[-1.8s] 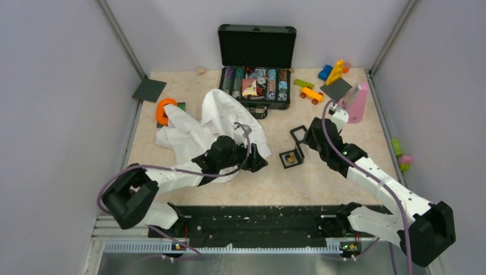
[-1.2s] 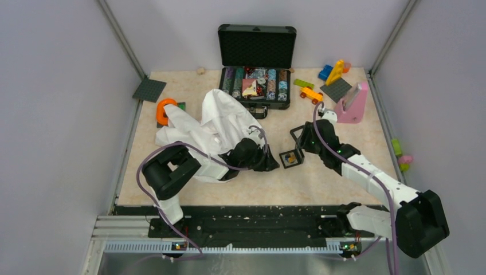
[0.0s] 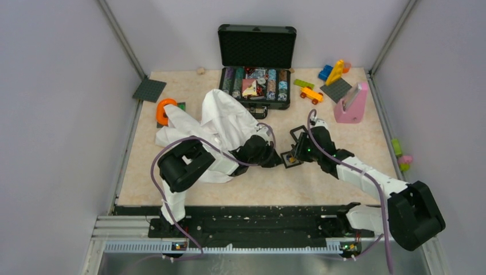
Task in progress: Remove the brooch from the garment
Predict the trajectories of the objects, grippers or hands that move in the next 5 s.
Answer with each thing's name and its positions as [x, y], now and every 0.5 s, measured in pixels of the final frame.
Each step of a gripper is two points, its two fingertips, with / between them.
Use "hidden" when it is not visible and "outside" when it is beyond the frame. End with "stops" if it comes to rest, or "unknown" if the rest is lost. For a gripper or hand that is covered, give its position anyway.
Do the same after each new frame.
white garment: [213, 136] [213, 136] [213, 136] [213, 136] [213, 136] [213, 136] [213, 136] [214, 135] [218, 134] [226, 115] [247, 125]
small black square box: [292, 159] [296, 160] [308, 159] [319, 157] [325, 157] [325, 157] hidden hidden [325, 157] stops
robot's left gripper: [282, 161]/[283, 161] [284, 161]/[285, 161] [290, 160]/[291, 160] [307, 156]/[307, 156] [308, 158]/[308, 158] [260, 134]/[271, 136] [201, 137]/[219, 134] [195, 125]/[212, 118] [216, 102]/[216, 102] [198, 62]/[198, 62] [222, 66]/[222, 66]
robot's right gripper: [292, 151]/[297, 152] [291, 156]/[297, 157] [296, 149]/[304, 151] [317, 142]/[327, 145] [328, 140]/[342, 146] [304, 134]/[326, 139] [250, 157]/[267, 153] [229, 151]/[243, 147] [249, 134]/[250, 134] [250, 103]/[250, 103] [276, 97]/[277, 97]

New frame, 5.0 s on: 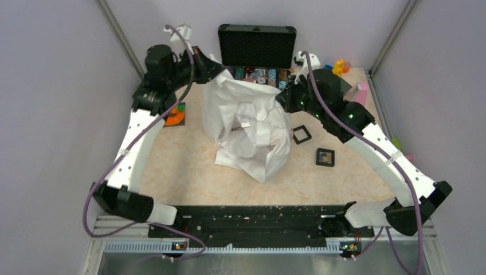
white garment: [248, 125] [252, 136] [248, 141] [243, 145] [237, 149] [236, 150] [235, 150] [233, 148] [232, 145] stops
round brooch: hidden [263, 143] [256, 153] [248, 164] [241, 174] [239, 174] [238, 172] [238, 169] [239, 162] hidden hidden
robot's left gripper: [223, 66]/[223, 66] [199, 78]/[199, 78] [181, 118]/[195, 108] [213, 141]/[231, 140] [222, 163]/[238, 161] [214, 149]/[230, 144] [224, 138]/[240, 137] [231, 167]/[245, 169] [226, 171]/[242, 172] [230, 165]/[241, 166] [231, 163]/[247, 165]
robot's right gripper: [277, 97]/[278, 96] [235, 112]/[236, 111] [236, 165]/[250, 156] [245, 178]/[254, 172] [264, 179]/[264, 179] [271, 180]/[271, 180] [257, 172]/[269, 168] [255, 159]/[262, 158] [255, 139]/[259, 139] [261, 141]/[270, 141] [262, 162]/[265, 162]

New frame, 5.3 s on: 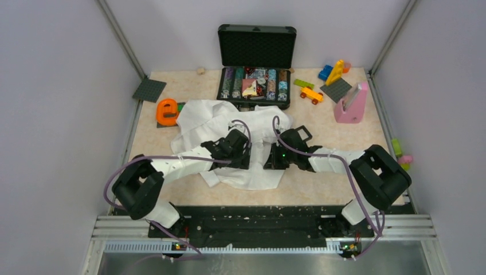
robot's left gripper: [229, 161]/[246, 164] [216, 151]/[234, 150] [206, 142]/[223, 139] [227, 131]/[246, 133] [231, 159]/[248, 161] [233, 162]/[247, 163] [234, 161]/[246, 162] [235, 160]/[246, 161] [234, 160]/[246, 162] [237, 160]/[247, 162] [242, 145]/[250, 151]
robot's right gripper: [264, 167]/[264, 167] [269, 174]/[269, 174] [280, 177]/[281, 177] [278, 175]/[279, 175] [275, 171]/[278, 171] [276, 171]/[280, 171] [276, 171]/[280, 171] [275, 170]/[279, 170] [275, 171]/[278, 171] [277, 167]/[280, 167] [275, 158]/[279, 156]

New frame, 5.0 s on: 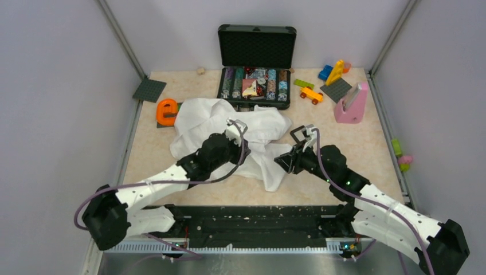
robot's left gripper: [242, 145]/[250, 150] [246, 128]/[251, 133] [251, 157]/[260, 166] [251, 163]/[254, 170] [249, 173]/[249, 177] [250, 168]/[250, 173] [249, 168]/[249, 173] [248, 168]/[248, 172] [249, 168]/[249, 171] [249, 167]/[249, 167] [238, 157]/[238, 157]
robot's right gripper: [275, 158]/[279, 156] [269, 157]/[273, 153] [276, 167]/[280, 163] [277, 169]/[282, 166] [278, 172]/[282, 168] [279, 172]/[283, 168] [278, 173]/[283, 169] [278, 174]/[282, 170] [277, 174]/[282, 170] [278, 173]/[282, 170] [273, 170]/[278, 167]

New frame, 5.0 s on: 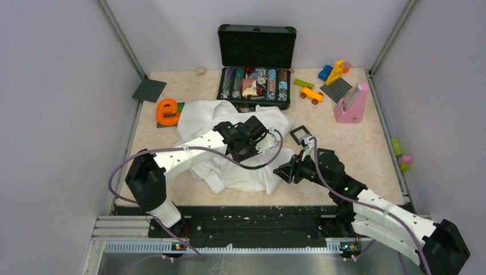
white garment: [235, 147] [236, 149] [235, 152] [237, 152] [237, 153] stops
round brooch: hidden [238, 163] [246, 161] [250, 156] [251, 154] [251, 154] [249, 152] [243, 144] [239, 137] [247, 139] [253, 141]
robot's left gripper: [239, 157]/[239, 157] [241, 165]/[241, 165] [247, 158]/[247, 158] [250, 153]/[250, 153] [252, 151]/[252, 151] [251, 151]/[251, 151] [250, 150]/[250, 150] [244, 147]/[244, 147] [233, 133]/[233, 133] [245, 134]/[245, 134] [248, 139]/[248, 139]
robot's right gripper: [273, 170]/[278, 167] [263, 172]/[272, 164] [257, 167]/[265, 159] [252, 157]/[257, 152] [253, 153]/[255, 151] [251, 152]/[253, 151] [251, 153]/[252, 151] [252, 161]/[257, 153] [252, 163]/[258, 157] [258, 155]/[264, 148] [259, 148]/[264, 142]

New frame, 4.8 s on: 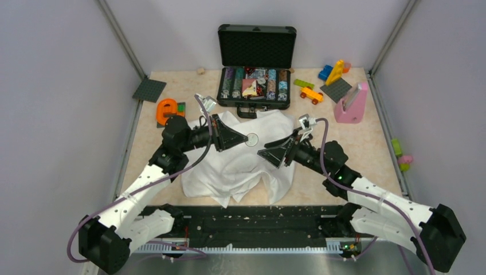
robot's right gripper: [259, 150]/[265, 144] [258, 145]/[261, 141] [257, 145]/[259, 141] [256, 144]/[257, 141] [255, 143]/[256, 142] [254, 144]/[256, 142] [254, 143]/[255, 141] [254, 140]/[255, 139] [254, 139]/[254, 137] [253, 138]/[254, 137] [251, 142]/[255, 135]

